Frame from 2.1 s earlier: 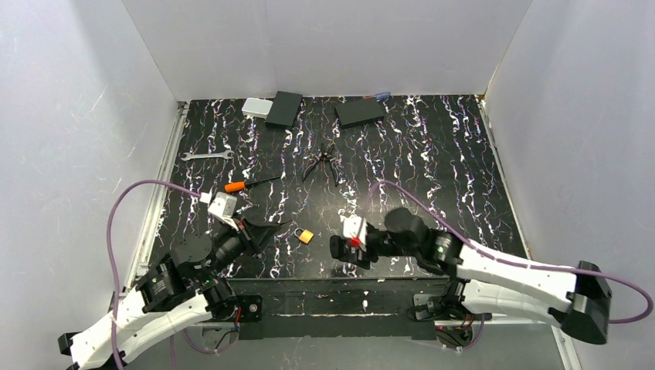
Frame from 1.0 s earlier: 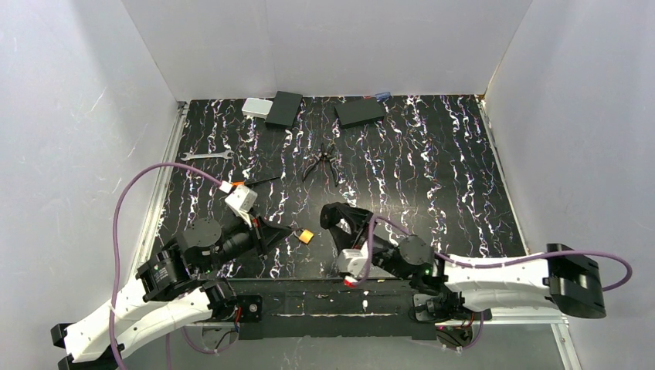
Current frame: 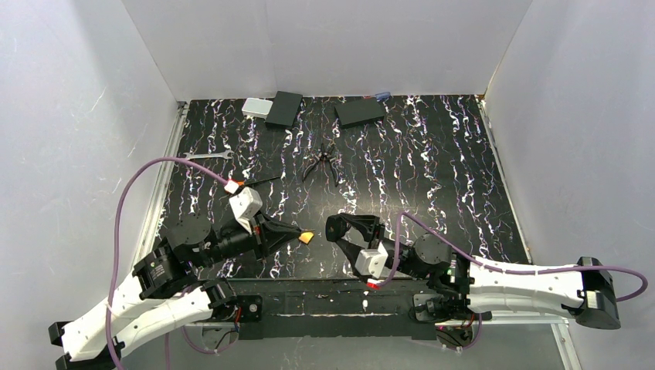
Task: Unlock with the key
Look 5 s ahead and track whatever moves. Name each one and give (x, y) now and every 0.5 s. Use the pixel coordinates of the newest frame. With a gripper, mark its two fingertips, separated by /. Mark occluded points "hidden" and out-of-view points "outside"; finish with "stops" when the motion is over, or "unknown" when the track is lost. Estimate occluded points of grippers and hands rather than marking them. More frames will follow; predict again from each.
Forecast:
key with black head: (301, 232) (301, 250) (308, 241) (314, 229) (318, 231) (319, 239) stops
robot's left gripper: (301, 230)/(301, 230) (303, 250)/(303, 250) (307, 242)/(307, 242) (316, 229)/(316, 229) (318, 238)/(318, 238) (319, 241)/(319, 241) (320, 242)/(320, 242) stops
robot's right gripper: (332, 237)/(340, 216) (335, 240)/(342, 217) (337, 244)/(343, 221) stops

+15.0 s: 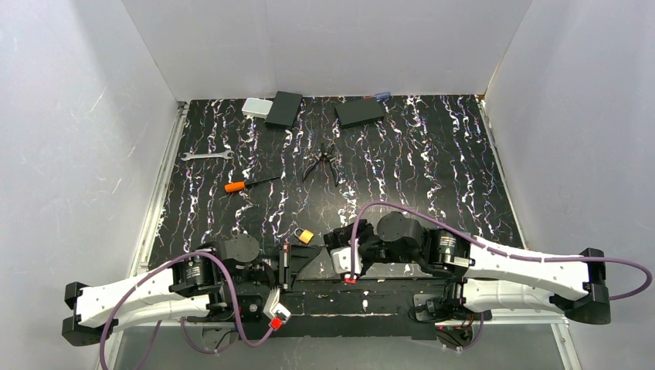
black padlock: (339, 242) (336, 245) (336, 246) (336, 247) (337, 249) (338, 248) (340, 246) (343, 240) (343, 235) stops
key with black head: (320, 248) (320, 250) (320, 251) (320, 252) (320, 253) (320, 252) (321, 248) (323, 242) (324, 236) (325, 234) (325, 231)
robot's left gripper: (322, 253)/(322, 253) (325, 251)/(325, 251) (325, 251)/(325, 251) (324, 253)/(324, 253) (326, 253)/(326, 253) (327, 252)/(326, 252) (324, 249)/(317, 249) (321, 227)/(318, 245) (302, 192)/(319, 224) (312, 194)/(324, 209) (328, 203)/(332, 210)
robot's right gripper: (336, 255)/(333, 233) (333, 259)/(329, 236) (333, 259)/(329, 237) (333, 261)/(329, 239) (336, 262)/(329, 240) (337, 260)/(330, 239) (338, 257)/(333, 235) (341, 253)/(338, 231) (337, 243)/(336, 222) (340, 244)/(339, 223) (340, 240)/(340, 218)

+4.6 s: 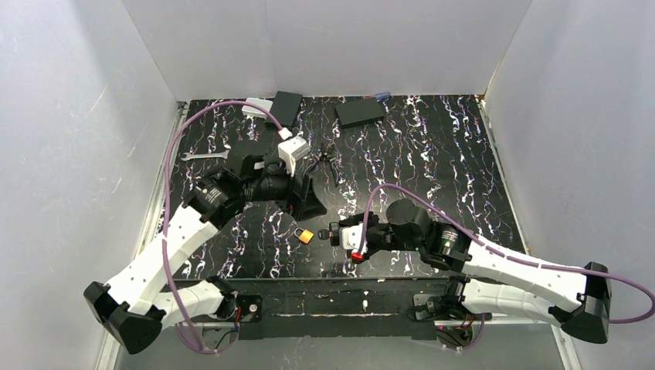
black padlock: (344, 233) (344, 230) (344, 226) (342, 226) (342, 226) (336, 233) (334, 233) (333, 231) (332, 224) (328, 210) (326, 204)
key with black head: (325, 234) (325, 230) (325, 226) (323, 225) (323, 225) (320, 230) (318, 229) (317, 227) (316, 221) (314, 205) (312, 198)
robot's left gripper: (311, 193)/(324, 209) (328, 202)/(332, 209) (331, 213)/(334, 218) (337, 221)/(339, 224) (338, 221)/(339, 223) (330, 221)/(331, 225) (328, 219)/(330, 223) (328, 217)/(330, 221) (328, 208)/(330, 212) (326, 195)/(329, 197) (320, 193)/(323, 192)
robot's right gripper: (340, 244)/(339, 223) (340, 241)/(340, 219) (340, 236)/(340, 215) (337, 235)/(338, 213) (337, 236)/(339, 210) (347, 235)/(359, 199) (338, 243)/(351, 212) (332, 236)/(340, 219) (336, 220)/(338, 217) (339, 200)/(341, 197) (337, 193)/(339, 191)

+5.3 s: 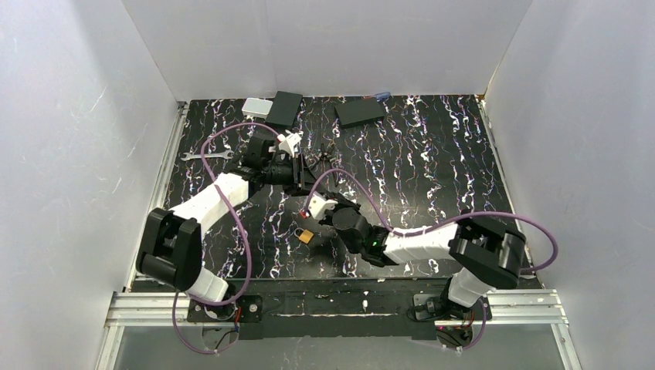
black padlock: (325, 202) (325, 205) (333, 203) (341, 198) stops
key with black head: (311, 195) (311, 198) (319, 196) (327, 190) stops
robot's left gripper: (320, 194)/(323, 193) (310, 207)/(319, 205) (285, 212)/(308, 205) (265, 197)/(291, 193) (251, 189)/(279, 186) (227, 189)/(256, 181) (209, 232)/(237, 216) (221, 228)/(250, 217) (227, 218)/(255, 216) stops
robot's right gripper: (337, 194)/(339, 192) (337, 201)/(339, 199) (348, 195)/(350, 193) (348, 200)/(361, 182) (343, 205)/(363, 184) (345, 206)/(372, 195) (353, 207)/(381, 201) (372, 197)/(399, 198) (367, 198)/(393, 199) (391, 210)/(414, 220) (408, 231)/(424, 246)

